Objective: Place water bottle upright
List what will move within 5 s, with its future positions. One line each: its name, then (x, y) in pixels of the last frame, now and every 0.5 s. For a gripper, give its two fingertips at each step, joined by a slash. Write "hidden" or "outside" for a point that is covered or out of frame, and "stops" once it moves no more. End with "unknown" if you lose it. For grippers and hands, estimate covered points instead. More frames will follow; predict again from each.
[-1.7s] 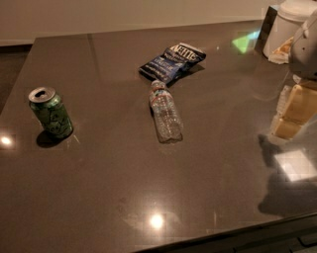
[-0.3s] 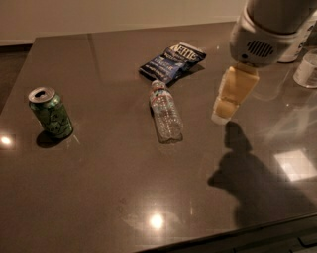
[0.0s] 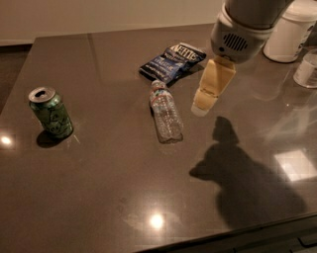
clear plastic water bottle: (165, 110) (165, 110) (165, 110) (165, 110) (165, 110) (165, 110) (165, 110) (165, 110) (168, 107) (169, 101) (166, 90)
robot gripper with tan fingers: (198, 113)/(213, 69) (173, 108)/(212, 63) (154, 104)/(208, 65) (141, 103)/(202, 71) (135, 106)/(197, 79) (130, 109)/(191, 86) (129, 111)/(189, 90) (133, 113)/(186, 95) (143, 110)/(178, 96) (149, 102)/(171, 91) (149, 89)/(165, 79)

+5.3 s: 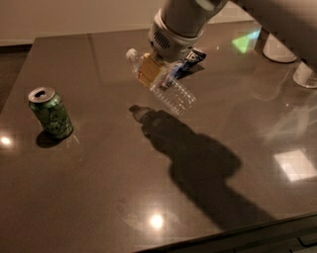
clear plastic water bottle: (161, 83) (154, 77) (147, 75) (139, 75) (136, 76) (135, 79) (136, 82) (139, 84) (140, 86) (141, 88) (142, 89)
robot gripper with tan fingers: (143, 84)/(157, 73) (137, 81)/(151, 67) (131, 80)/(144, 63) (125, 81)/(137, 61) (123, 84)/(134, 61) (123, 86)/(135, 63) (123, 89)/(137, 66) (127, 91)/(142, 68) (129, 93)/(144, 71) (132, 95)/(145, 72) (135, 97)/(147, 74)

